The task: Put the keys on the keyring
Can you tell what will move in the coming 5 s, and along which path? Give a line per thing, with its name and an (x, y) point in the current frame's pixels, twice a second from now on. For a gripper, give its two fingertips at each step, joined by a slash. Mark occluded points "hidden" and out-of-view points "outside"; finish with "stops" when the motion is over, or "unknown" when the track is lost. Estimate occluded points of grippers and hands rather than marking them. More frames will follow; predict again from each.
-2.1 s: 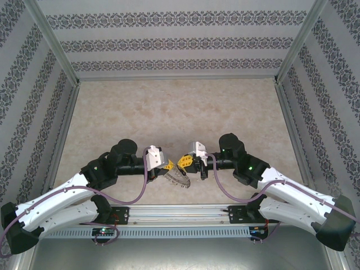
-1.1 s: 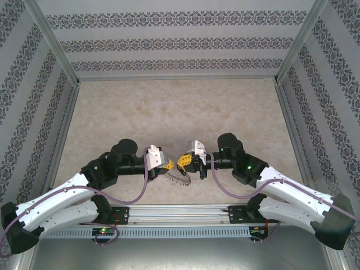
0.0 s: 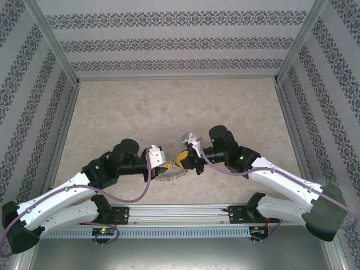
key with black tag: (177, 165) (177, 164) (177, 163) (176, 163) (177, 163) (177, 163) (180, 164) (185, 163) (183, 155) (180, 166) (181, 171)
robot's right gripper: (176, 161)/(176, 161) (176, 161)/(176, 161) (175, 160)/(175, 160) (175, 159)/(175, 159) (176, 160)/(176, 160) (177, 157)/(177, 157) (181, 161)/(181, 161) (189, 163)/(189, 163) (183, 155)/(183, 155) (181, 166)/(181, 166) (180, 172)/(180, 172)

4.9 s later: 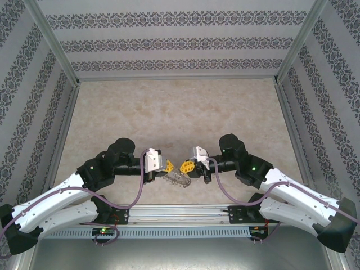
robot's right gripper: (181, 171)/(181, 171) (180, 171)/(180, 171) (184, 164)/(184, 164) (182, 168)/(182, 168) stops

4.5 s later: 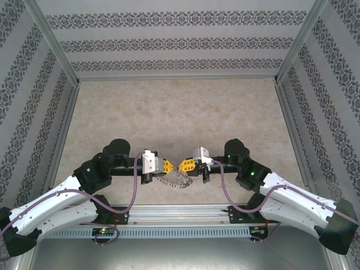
metal ring plate with small keyrings: (174, 177) (174, 179) (173, 181) (176, 182) (178, 181) (181, 184) (182, 198) stops
key with black tag: (179, 169) (179, 170) (178, 171) (180, 170) (182, 169) (187, 165) (204, 150) hidden hidden hidden hidden
robot's left gripper: (173, 168)/(173, 168) (173, 168)/(173, 169) (173, 169)/(173, 169) (174, 168)/(174, 169) (174, 168)/(174, 168) (175, 166)/(175, 166) (172, 158)/(173, 160) (164, 162)/(171, 169) (154, 167)/(163, 172) (150, 163)/(160, 167) (149, 162)/(159, 165)
robot's right gripper: (179, 169)/(179, 169) (179, 169)/(179, 169) (179, 170)/(179, 170) (178, 175)/(178, 175) (179, 170)/(179, 170) (187, 163)/(187, 163) (208, 139)/(208, 139) (199, 153)/(202, 152) (188, 169)/(196, 164) (181, 183)/(188, 177) (186, 180)/(186, 180)

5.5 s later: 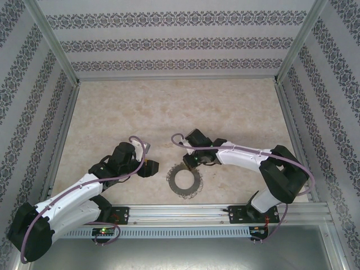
metal ring plate with small keyrings: (184, 179) (184, 177) (184, 177) (185, 177) (185, 177) (186, 177) (188, 174) (189, 170) (189, 169) stops
robot's right gripper: (186, 162)/(186, 162) (182, 166)/(189, 161) (176, 183)/(180, 179) (177, 189)/(180, 185) (179, 191)/(181, 188) (179, 193)/(182, 189) (182, 192)/(183, 189) (183, 183)/(183, 183) (175, 174)/(177, 172) stops

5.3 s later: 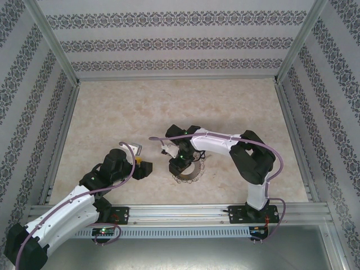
metal ring plate with small keyrings: (187, 167) (187, 167) (187, 167) (187, 167) (186, 167) (184, 168) (183, 165) (179, 160) (174, 159) (172, 161) (169, 160)
robot's left gripper: (142, 160)/(152, 164) (142, 160)/(152, 164) (142, 161)/(152, 165) (142, 160)/(152, 164) (142, 160)/(152, 164) (141, 159)/(151, 164) (141, 160)/(151, 164) (142, 158)/(152, 163) (147, 158)/(157, 161) (150, 154)/(160, 153) (146, 162)/(156, 158)
robot's right gripper: (175, 174)/(178, 172) (175, 175)/(178, 173) (174, 175)/(176, 173) (174, 175)/(176, 173) (173, 176)/(175, 174) (173, 177)/(174, 176) (173, 175)/(173, 175) (171, 167)/(171, 166) (173, 162)/(173, 162) (169, 165)/(169, 165) (166, 163)/(166, 163)

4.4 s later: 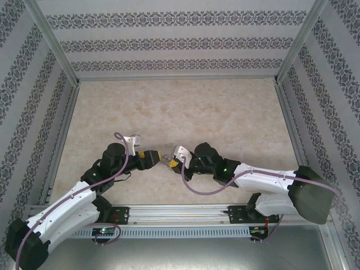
metal ring plate with small keyrings: (172, 161) (170, 160) (168, 159) (168, 159) (167, 157) (165, 158) (164, 156) stops
robot's left gripper: (150, 154)/(161, 154) (145, 161)/(156, 158) (149, 161)/(158, 156) (154, 161)/(159, 158) (158, 159)/(159, 159) (157, 159)/(157, 159) stops
robot's right gripper: (170, 165)/(170, 165) (166, 164)/(166, 164) (166, 164)/(166, 164) (165, 167)/(165, 167) (165, 169)/(165, 169) (166, 174)/(169, 167) (159, 174)/(162, 167) (161, 175)/(163, 170) (160, 172)/(161, 170) (158, 172)/(159, 170) (157, 171)/(157, 171)

